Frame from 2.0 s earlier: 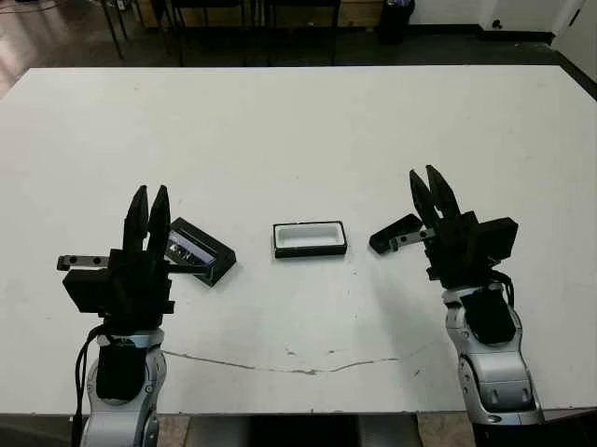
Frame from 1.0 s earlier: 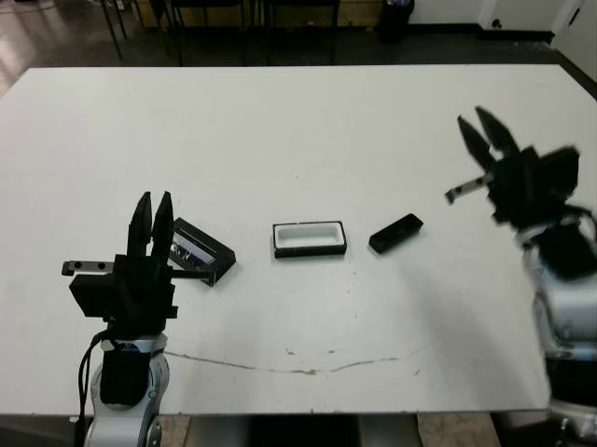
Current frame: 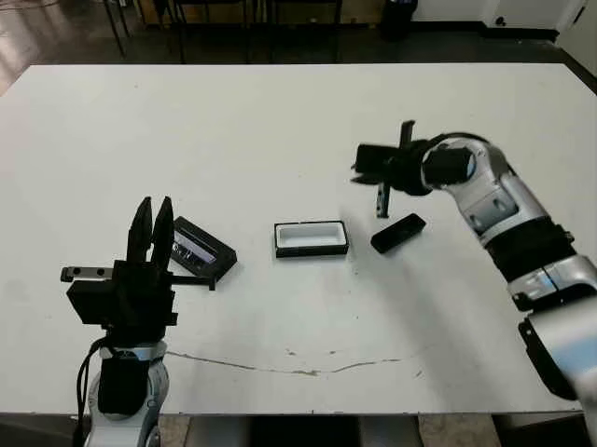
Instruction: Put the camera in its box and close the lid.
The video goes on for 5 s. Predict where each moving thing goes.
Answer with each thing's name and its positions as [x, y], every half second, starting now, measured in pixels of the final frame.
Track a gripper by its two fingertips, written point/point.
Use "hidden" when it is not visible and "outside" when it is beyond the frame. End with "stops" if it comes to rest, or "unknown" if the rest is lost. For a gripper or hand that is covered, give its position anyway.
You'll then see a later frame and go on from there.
small black camera: [396, 234] [400, 237] [404, 240] [416, 245] stops
left gripper: [148, 197]/[168, 197] [149, 198]/[168, 198] [149, 200]/[169, 199] [147, 198]/[167, 198] [146, 199]/[166, 199] [149, 200]/[169, 200] [156, 203]/[175, 203] [160, 205]/[179, 205] stops
right gripper: [351, 180]/[352, 167] [360, 207]/[361, 195] [369, 235]/[369, 223] [396, 247]/[395, 235] [410, 253]/[409, 241] [415, 215]/[416, 201] [409, 184]/[421, 173] [375, 223]/[412, 212] [367, 221]/[436, 218] [376, 220]/[458, 223] [381, 226]/[461, 232]

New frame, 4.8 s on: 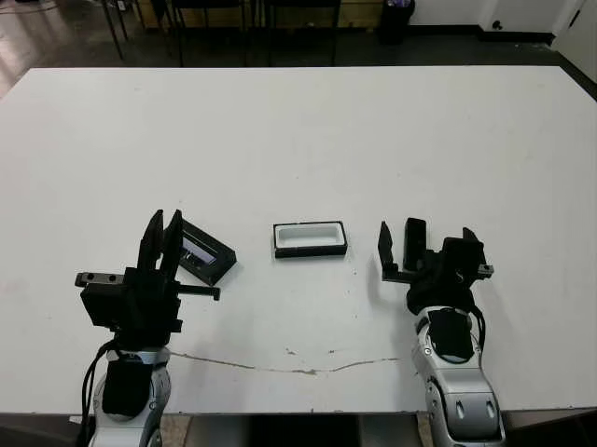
small black camera: [416, 245] [416, 245] [417, 245] [417, 245] [412, 247] [400, 247] [389, 239] [381, 233] stops
right gripper: [382, 221]/[464, 227] [380, 233]/[456, 240] [397, 237]/[450, 243] [407, 242]/[440, 245] [404, 248]/[428, 246] [410, 237]/[435, 232] [435, 202]/[455, 197] [447, 178]/[465, 168] [414, 196]/[441, 163] [397, 220]/[427, 174] [386, 229]/[415, 178]

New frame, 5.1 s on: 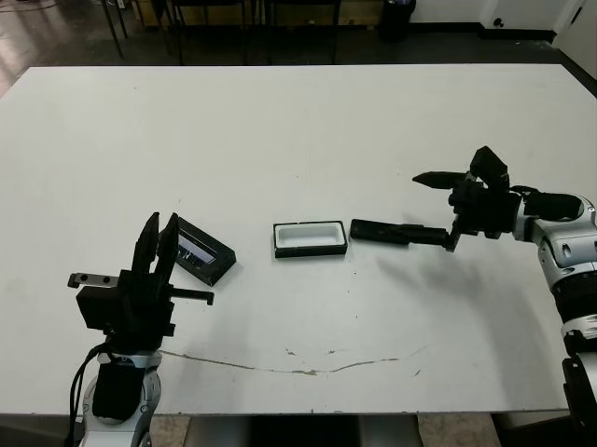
small black camera: [381, 233] [381, 233] [380, 232] [378, 224] [386, 193] [374, 180] [346, 199] [333, 222] [324, 222] [314, 222] [317, 222]
left gripper: [157, 212]/[174, 212] [154, 213]/[173, 213] [154, 213]/[172, 213] [153, 213]/[171, 213] [156, 213]/[174, 213] [159, 213]/[177, 214] [163, 214]/[181, 215] [168, 217]/[186, 218] [171, 219]/[188, 220] [173, 222]/[191, 223] [174, 223]/[192, 223]
right gripper: [384, 230]/[412, 179] [373, 242]/[395, 196] [375, 248]/[389, 216] [381, 238]/[389, 217] [390, 210]/[396, 187] [380, 198]/[385, 173] [355, 214]/[355, 188] [344, 234]/[341, 208] [335, 233]/[332, 207] [326, 233]/[323, 206] [328, 233]/[325, 206]

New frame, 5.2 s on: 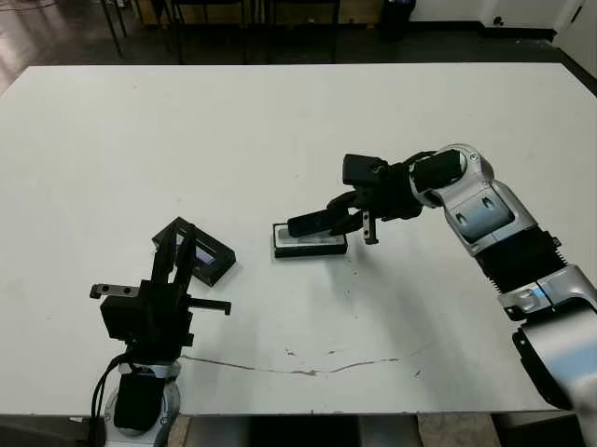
small black camera: [318, 222] [316, 228] [316, 231] [313, 232] [307, 233] stops
left gripper: [174, 223]/[192, 223] [176, 224]/[193, 224] [176, 224]/[195, 224] [177, 225]/[195, 225] [177, 226]/[196, 226] [178, 227]/[196, 227] [177, 228]/[196, 228] [175, 228]/[194, 229] [123, 196]/[143, 198] [143, 187]/[159, 193] [183, 184]/[191, 195]
right gripper: [329, 233]/[326, 207] [327, 239]/[324, 213] [327, 241]/[324, 215] [324, 242]/[320, 218] [319, 242]/[314, 219] [320, 250]/[314, 220] [320, 275]/[307, 221] [319, 227]/[325, 158] [365, 209]/[390, 176] [372, 204]/[393, 184] [369, 202]/[381, 190]

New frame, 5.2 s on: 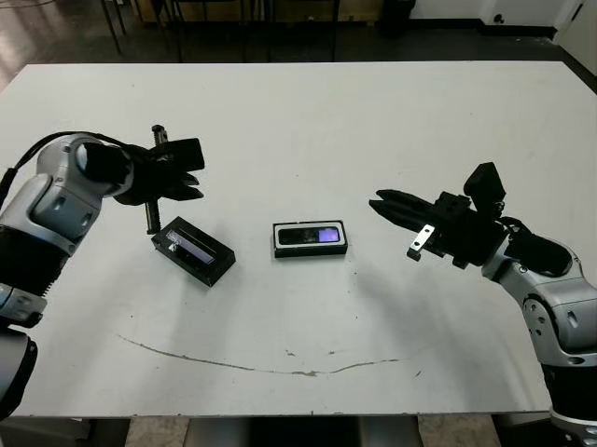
black box lid: [194, 251] [189, 255] [185, 259] [180, 263] [175, 275] [177, 289] stops
left gripper: [199, 183]/[203, 196] [186, 195]/[189, 208] [173, 208]/[175, 220] [160, 221]/[161, 233] [142, 240]/[143, 253] [151, 261]/[151, 274] [140, 271]/[140, 284] [118, 260]/[121, 273] [70, 188]/[86, 206] [109, 209]/[133, 256] [149, 231]/[181, 305]
right gripper: [368, 201]/[376, 192] [366, 205]/[373, 195] [363, 208]/[370, 198] [360, 211]/[367, 201] [359, 212]/[366, 202] [357, 210]/[364, 200] [358, 211]/[364, 201] [359, 213]/[365, 202] [362, 213]/[369, 202] stops

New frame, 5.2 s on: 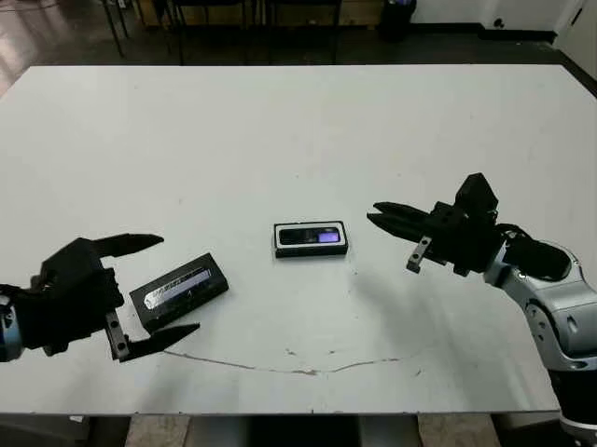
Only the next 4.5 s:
black box lid: [179, 292] [179, 292] [179, 292] [179, 293] [182, 291] [189, 279] [196, 268] [222, 248] [249, 228] [255, 213]
left gripper: [164, 239]/[200, 325] [164, 257]/[199, 337] [158, 258]/[193, 331] [166, 271]/[196, 339] [170, 276]/[199, 333] [174, 267]/[204, 318] [178, 259]/[209, 303] [203, 237]/[232, 285] [228, 214]/[255, 266] [236, 197]/[257, 247]
right gripper: [367, 215]/[373, 205] [368, 216]/[374, 206] [370, 216]/[377, 206] [374, 215]/[380, 205] [376, 216]/[382, 206] [376, 217]/[382, 207] [376, 218]/[382, 208] [382, 218]/[388, 208] [388, 217]/[396, 208] [395, 211]/[402, 202]

